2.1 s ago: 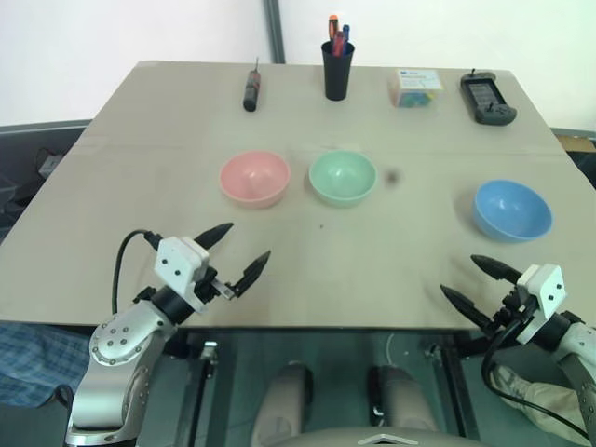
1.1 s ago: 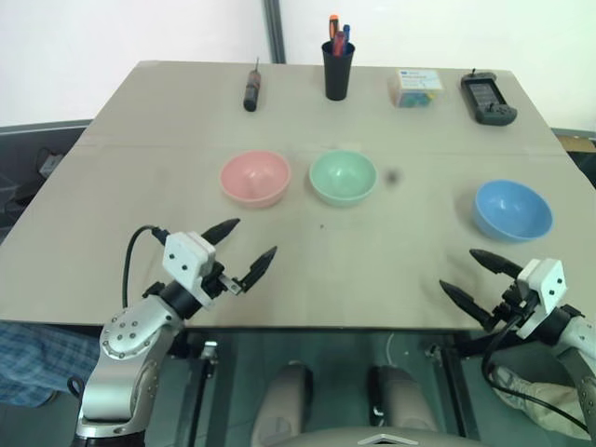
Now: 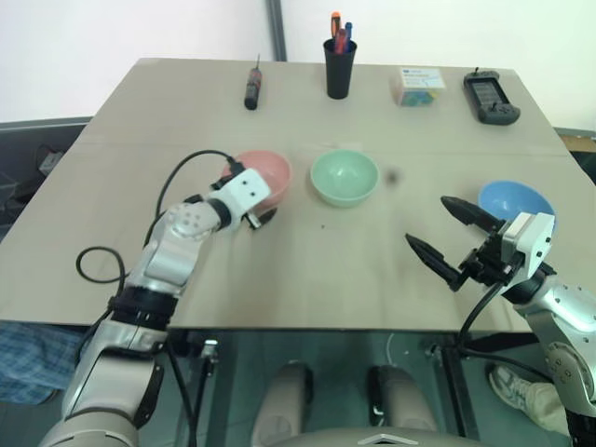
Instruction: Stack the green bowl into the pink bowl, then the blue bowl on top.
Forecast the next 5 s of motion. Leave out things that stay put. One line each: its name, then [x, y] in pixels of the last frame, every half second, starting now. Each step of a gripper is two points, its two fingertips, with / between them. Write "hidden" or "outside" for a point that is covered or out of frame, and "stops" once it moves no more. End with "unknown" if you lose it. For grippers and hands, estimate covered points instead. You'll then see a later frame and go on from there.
pink bowl: [256, 179] [259, 171] [326, 184] [342, 225] [343, 233] [341, 233] [337, 233] [336, 233] [333, 234] stops
green bowl: [345, 178] [345, 178] hidden [348, 177] [346, 175] [345, 175] [341, 174] [340, 174] [337, 174] [337, 174] [343, 162]
blue bowl: [516, 212] [516, 212] [514, 212] [514, 211] [514, 211] [513, 211] [506, 208] [504, 207] [502, 207] stops
left gripper: [245, 178]/[277, 209] [264, 182]/[281, 196] [321, 210]/[336, 225] [333, 256]/[333, 268] [340, 250]/[328, 272] [324, 223]/[315, 265] [250, 181]/[276, 215] [218, 195]/[250, 221] [220, 197]/[254, 224] [223, 194]/[257, 222] [230, 193]/[263, 222]
right gripper: [441, 197]/[405, 234] [442, 200]/[406, 236] [443, 199]/[407, 236] [444, 199]/[407, 235] [445, 198]/[408, 233] [442, 195]/[406, 231] [428, 178]/[400, 217] [392, 155]/[382, 197] [354, 167]/[364, 201] [348, 184]/[356, 200] [354, 192]/[359, 197]

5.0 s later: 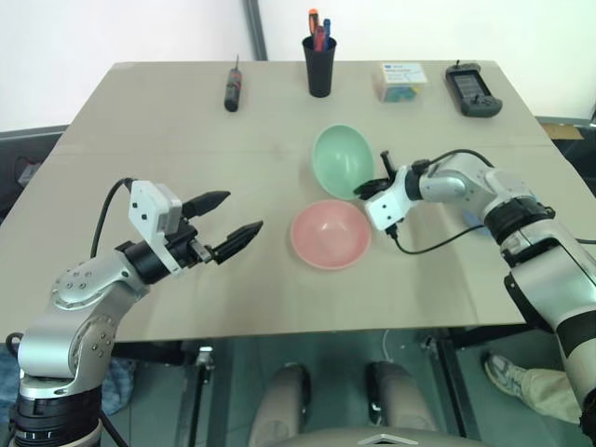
green bowl: [343, 162] [338, 160] [343, 206] [339, 228] stops
blue bowl: [498, 206] [502, 207] [507, 207] [510, 210] [509, 209] [509, 209] [507, 207] [460, 201] [383, 192] [336, 201] [340, 216]
left gripper: [230, 193]/[263, 222] [247, 189]/[274, 221] [260, 186]/[282, 221] [271, 186]/[290, 222] [288, 181]/[307, 221] [299, 176]/[315, 218] [300, 178]/[316, 219] [286, 182]/[303, 223] [264, 188]/[282, 228] [251, 194]/[270, 233] [251, 206]/[272, 244]
right gripper: [354, 192]/[359, 197] [356, 197]/[363, 203] [365, 233]/[374, 244] [391, 213]/[401, 244] [495, 179]/[478, 206] [507, 223]/[491, 238] [498, 232]/[487, 240] [454, 228]/[445, 235] [387, 224]/[382, 235] [349, 220]/[351, 239] [410, 210]/[399, 234]

